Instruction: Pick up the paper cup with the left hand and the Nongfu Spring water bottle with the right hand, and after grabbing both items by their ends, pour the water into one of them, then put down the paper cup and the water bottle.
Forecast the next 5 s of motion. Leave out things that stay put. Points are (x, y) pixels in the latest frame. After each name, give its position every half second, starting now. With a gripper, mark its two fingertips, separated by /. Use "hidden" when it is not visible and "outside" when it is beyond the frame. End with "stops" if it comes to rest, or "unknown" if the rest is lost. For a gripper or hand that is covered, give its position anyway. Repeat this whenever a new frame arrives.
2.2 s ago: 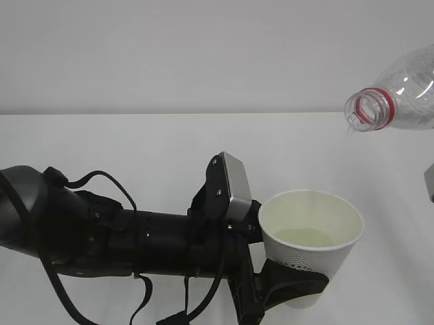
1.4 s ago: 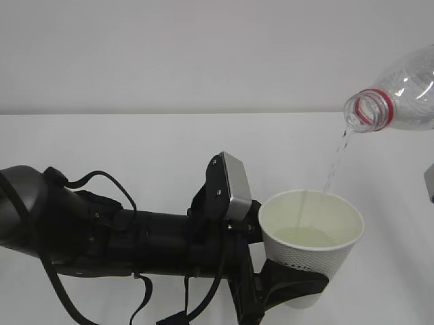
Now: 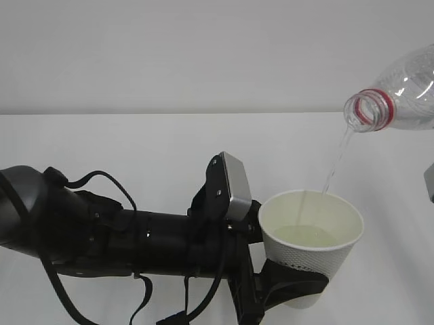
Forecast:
white paper cup: (309, 245) (309, 245) (309, 245) (309, 245) (309, 245) (309, 245) (309, 245) (309, 244) (307, 230) stops
clear water bottle with red label: (414, 92) (413, 91) (413, 90) (413, 90) (413, 90) (414, 89) (414, 88) (415, 87) (420, 80) (426, 52) hidden
robot's left gripper: (303, 239)/(321, 281) (303, 239)/(321, 281) (303, 239)/(321, 281) (303, 239)/(321, 281) (303, 239)/(321, 281) (303, 239)/(321, 281) (302, 240)/(321, 281) (303, 238)/(321, 279) (302, 224)/(323, 261) stops

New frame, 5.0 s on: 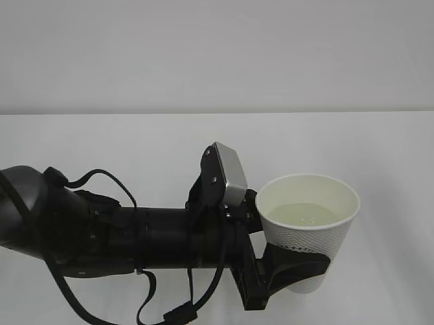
clear water bottle with red label: hidden hidden hidden hidden (426, 127) (425, 159) (425, 171) (418, 167) (412, 169) (408, 156) (402, 137)
robot's right gripper: outside outside outside outside outside (428, 119)/outside (428, 131)/outside (403, 141)/(430, 140) (394, 158)/(420, 159) (388, 150)/(414, 152) (372, 142)/(397, 143)

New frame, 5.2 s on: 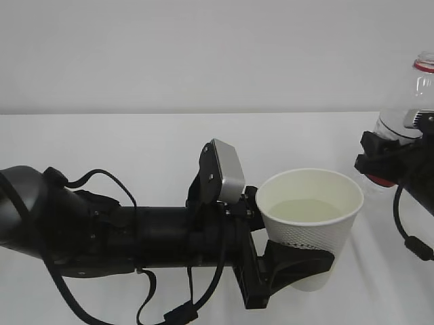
white paper cup: (310, 225) (309, 224) (307, 217) stops
clear water bottle with red label: (399, 131) (389, 126) (387, 130) (383, 132) (376, 135) (374, 136) stops
robot's left gripper: (306, 220)/(327, 258) (306, 220)/(327, 258) (303, 213)/(325, 248) stops
robot's right gripper: (368, 141)/(392, 141) (358, 134)/(381, 134) (357, 138)/(379, 138) (349, 134)/(386, 134) (349, 133)/(386, 133) (345, 136)/(382, 134) (348, 137)/(386, 135) (354, 155)/(393, 155) (366, 167)/(405, 170) (388, 196)/(428, 197) (385, 198)/(424, 192)

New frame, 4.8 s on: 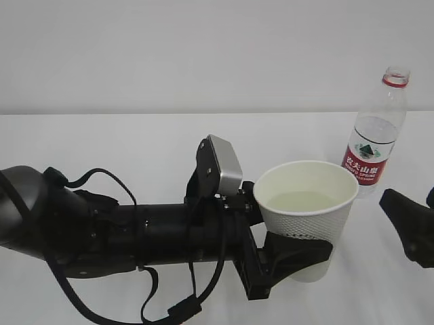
white paper cup: (307, 217) (307, 217) (299, 202) (272, 186) (239, 172) (205, 157) (172, 155) (146, 148) (126, 138) (120, 144) (124, 147)
robot's left gripper: (303, 213)/(325, 247) (303, 213)/(325, 247) (296, 199)/(321, 229) (271, 186)/(294, 209) (238, 161)/(259, 179) (206, 156)/(227, 171) (165, 159)/(187, 171) (143, 150)/(167, 159) (117, 141)/(143, 145) (116, 152)/(142, 156) (118, 150)/(144, 155)
robot's right gripper: (391, 201)/(430, 199) (387, 197)/(427, 192) (394, 193)/(433, 191) (395, 193)/(433, 190) (395, 193)/(433, 190) (393, 196)/(433, 192) (389, 205)/(428, 200) stops

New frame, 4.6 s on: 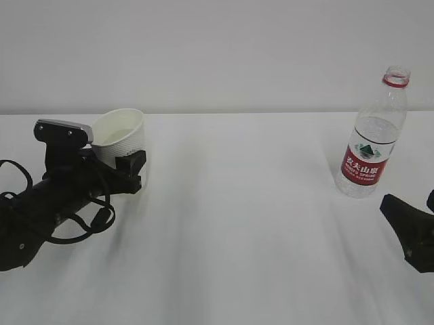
white paper cup: (121, 147) (124, 147) (127, 151) (127, 152) (126, 155) (125, 157) stops
robot's left gripper: (116, 152)/(142, 156) (119, 151)/(144, 156) (122, 155)/(148, 160) (123, 156)/(147, 161) (120, 156)/(151, 162) (118, 163)/(149, 169) (116, 164)/(151, 171) (116, 166)/(150, 174) (107, 175)/(142, 183) (94, 181)/(129, 189) (81, 192)/(117, 202)
robot's right gripper: (389, 205)/(429, 200) (387, 207)/(427, 201) (386, 207)/(426, 201) (384, 208)/(423, 201) (382, 209)/(421, 202) (382, 209)/(420, 202) (381, 210)/(419, 202) (380, 211)/(418, 202) (380, 211)/(418, 202) (380, 210)/(418, 202) (390, 204)/(430, 200)

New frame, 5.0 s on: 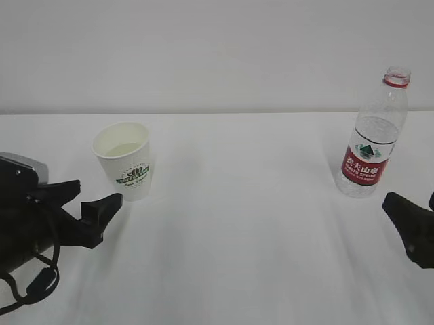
robot's left gripper: (82, 190)/(117, 200) (75, 158)/(111, 168) (62, 115)/(101, 123) (50, 81)/(91, 88) (6, 55)/(49, 59) outside outside outside outside stops
robot's right gripper: (391, 204)/(431, 200) (384, 139)/(423, 137) (382, 125)/(422, 124) (405, 65)/outside outside outside outside stops

